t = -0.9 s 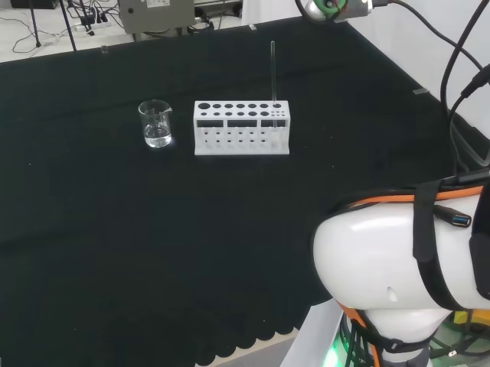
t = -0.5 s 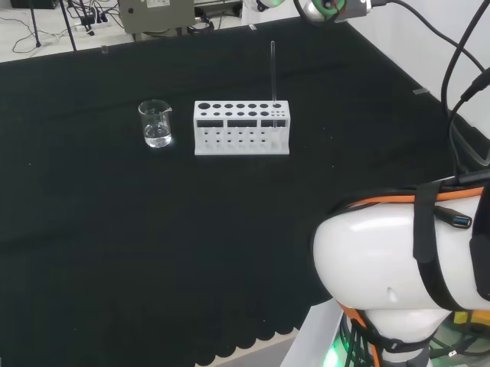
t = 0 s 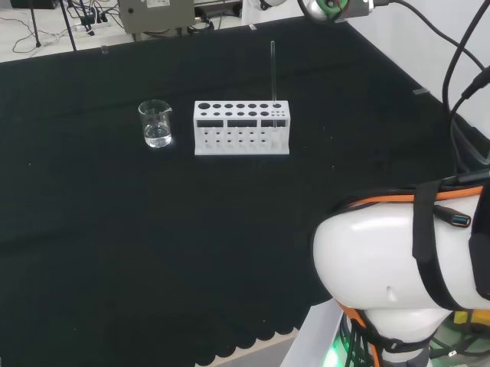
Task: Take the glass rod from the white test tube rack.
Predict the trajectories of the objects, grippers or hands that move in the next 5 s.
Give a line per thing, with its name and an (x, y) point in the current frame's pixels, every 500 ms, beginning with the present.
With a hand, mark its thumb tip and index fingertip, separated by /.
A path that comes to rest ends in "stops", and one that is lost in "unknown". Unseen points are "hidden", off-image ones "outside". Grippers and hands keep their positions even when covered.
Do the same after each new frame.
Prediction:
robot hand: (263, 7)/(256, 5) (267, 5)/(259, 3) (269, 3)/(262, 2) outside outside outside outside (269, 8)/(262, 8) (269, 20)/(261, 19) (268, 36)/(260, 34) (269, 47)/(263, 46)

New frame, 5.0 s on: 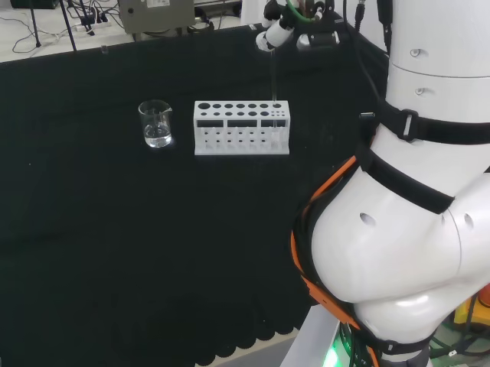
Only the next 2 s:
clear glass rod: (274, 93) (274, 93) (274, 93) (274, 93) (275, 79)
robot hand: (269, 47)/(263, 46) (270, 52)/(264, 52) (272, 55)/(265, 56) (277, 56)/(270, 58) (280, 45)/(272, 46)

